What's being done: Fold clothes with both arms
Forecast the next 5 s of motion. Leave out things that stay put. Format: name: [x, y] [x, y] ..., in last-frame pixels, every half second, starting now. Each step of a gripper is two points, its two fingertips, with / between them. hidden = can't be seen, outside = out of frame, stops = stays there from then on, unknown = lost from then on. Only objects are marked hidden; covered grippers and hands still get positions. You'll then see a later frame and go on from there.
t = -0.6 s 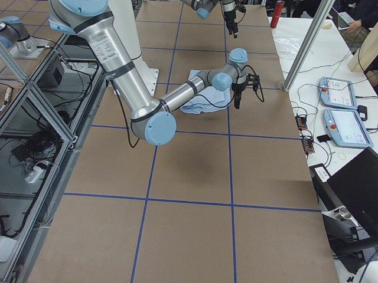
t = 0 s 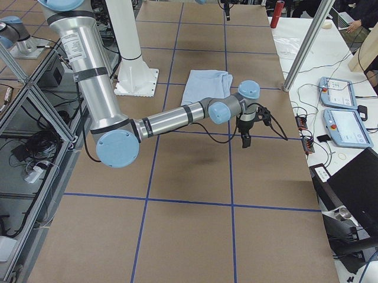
robot's left gripper: [228, 16]/[228, 21] outside/[220, 6] outside/[222, 3] outside/[218, 4] outside/[214, 2] outside stops
robot's right gripper: [240, 132]/[244, 146] [230, 159]/[235, 177] [225, 165]/[229, 184] [223, 168]/[226, 187] [220, 171]/[221, 191] [218, 174]/[218, 194] [212, 175]/[211, 196] [211, 180]/[208, 201] [210, 181]/[207, 201] stops

